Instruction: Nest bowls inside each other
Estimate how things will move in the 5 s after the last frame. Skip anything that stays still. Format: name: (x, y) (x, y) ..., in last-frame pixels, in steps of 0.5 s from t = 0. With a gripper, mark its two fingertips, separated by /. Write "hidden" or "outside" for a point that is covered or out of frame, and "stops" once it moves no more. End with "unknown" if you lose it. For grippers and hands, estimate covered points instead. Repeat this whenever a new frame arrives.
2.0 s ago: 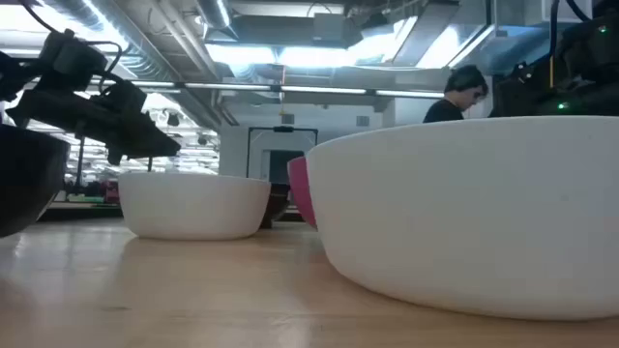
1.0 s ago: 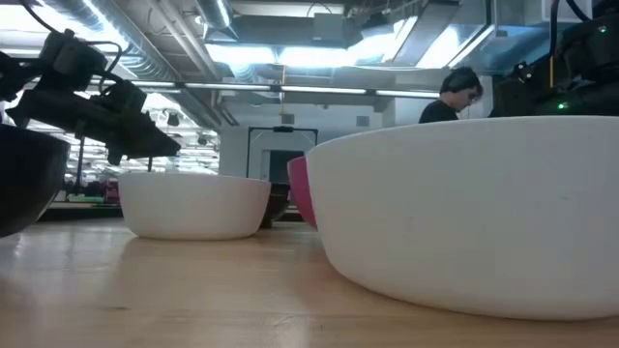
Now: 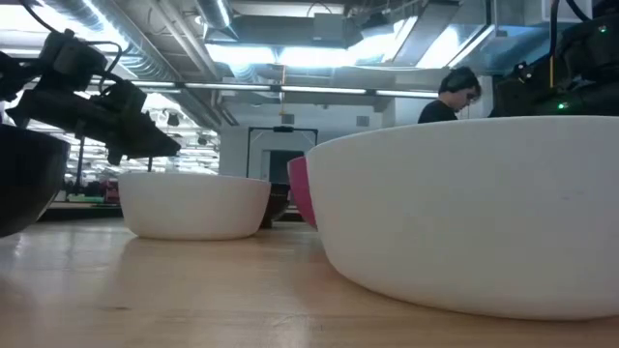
robot's right gripper: (459, 138)/(462, 141) (452, 99)/(451, 104) (450, 33)/(446, 41) (387, 27)/(383, 36) (299, 59)/(297, 67) (251, 79)/(251, 87) (237, 64)/(239, 71) (245, 83)/(254, 99) (240, 100)/(251, 117) (243, 144)/(261, 158) (244, 150)/(267, 166)

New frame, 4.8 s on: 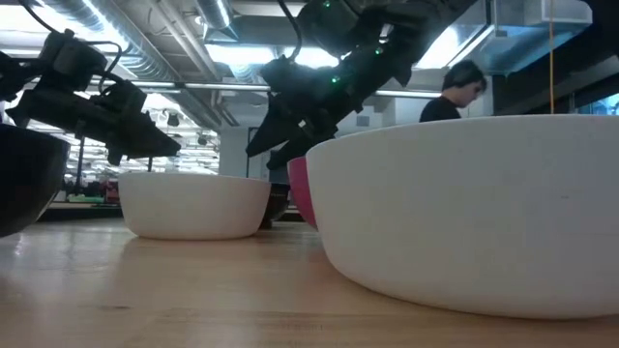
white bowl: (194, 206) (194, 206) (194, 206) (194, 206) (188, 205) (177, 201) (184, 163) (204, 115) (249, 71) (321, 39) (405, 20)
robot's right gripper: (245, 150)/(265, 164) (248, 155)/(270, 171) (241, 155)/(261, 170) (240, 162)/(260, 178) (241, 169)/(259, 184) (233, 184)/(244, 193) (238, 184)/(238, 184) (238, 105)/(238, 105) (263, 83)/(263, 83) (319, 54)/(319, 54) (397, 42)/(397, 43)

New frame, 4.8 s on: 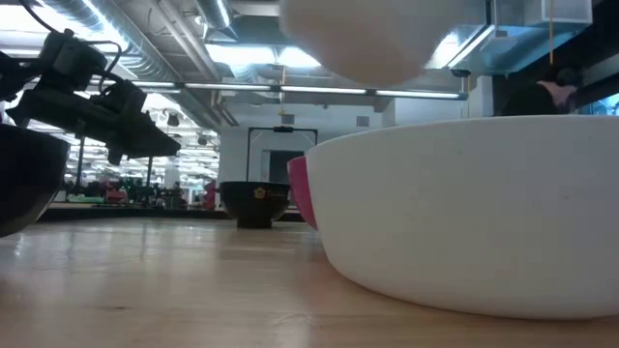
white bowl: (372, 17) (453, 23) (499, 34) (496, 52) (494, 69) (495, 100) (495, 151) (493, 190) stops
robot's right gripper: (369, 44)/(369, 44) (425, 41)/(425, 41) (435, 70)/(435, 70) (416, 93)/(415, 93) (397, 121)/(397, 122) (399, 124)/(399, 125) (402, 120)/(400, 125) (381, 104)/(380, 113) (369, 109)/(370, 117) (359, 101)/(360, 109) (365, 107)/(365, 114)

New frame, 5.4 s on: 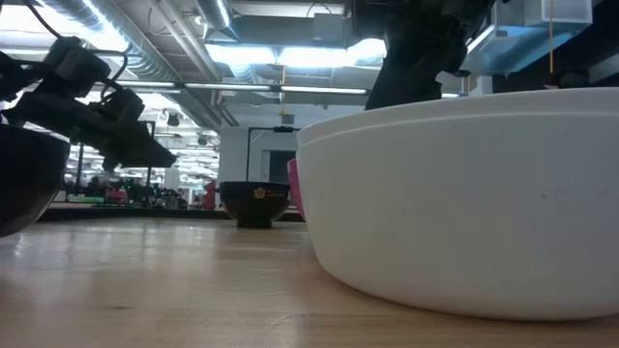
robot's right gripper: (361, 112)/(362, 119) (358, 109)/(359, 116) (356, 107)/(357, 115) (356, 107)/(357, 114) (354, 107)/(354, 114) (312, 74)/(314, 81) (328, 75)/(329, 80) (370, 72)/(371, 77) (385, 111)/(386, 117) (394, 145)/(396, 150) (393, 162)/(394, 166)

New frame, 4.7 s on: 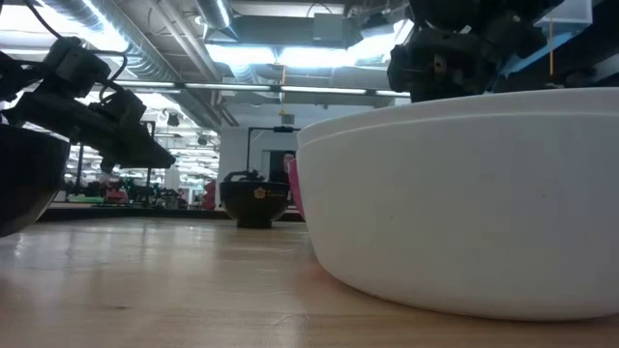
white bowl: (493, 190) (493, 190) (493, 190) (493, 190) (493, 190) (493, 190) (493, 190) (493, 190) (508, 188) (522, 185) (537, 182)
white bowl: (493, 216) (493, 216) (493, 216) (493, 216) (493, 216) (493, 216) (493, 216) (493, 216) (508, 215) (522, 215) (537, 215)
pink bowl: (369, 198) (373, 198) (375, 198) (373, 198) (371, 198) (371, 198) (371, 198) (371, 198) (371, 175) (371, 152) (371, 129)
robot's right gripper: (393, 156)/(394, 161) (393, 162)/(394, 166) (398, 170)/(399, 174) (400, 172)/(400, 172) (400, 172)/(400, 172) (371, 139)/(373, 143) (383, 154)/(388, 163) (382, 157)/(391, 170) (385, 190)/(393, 199) (389, 195)/(389, 195) (358, 137)/(358, 137)

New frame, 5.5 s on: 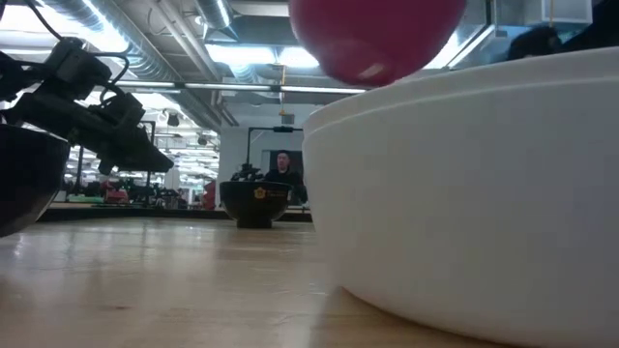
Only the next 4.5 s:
white bowl: (537, 182) (537, 182) (537, 182) (537, 182) (537, 172) (537, 158) stops
pink bowl: (377, 26) (416, 0) (479, 58) (491, 91) (502, 107) (508, 102) stops
robot's right gripper: (367, 50)/(367, 51) (398, 28)/(399, 30) (447, 97)/(447, 98) (446, 122)/(446, 124) (431, 114)/(434, 125) (416, 88)/(421, 101) (457, 34)/(461, 42) (501, 69)/(504, 75) (524, 122)/(522, 129) (521, 126)/(521, 133)

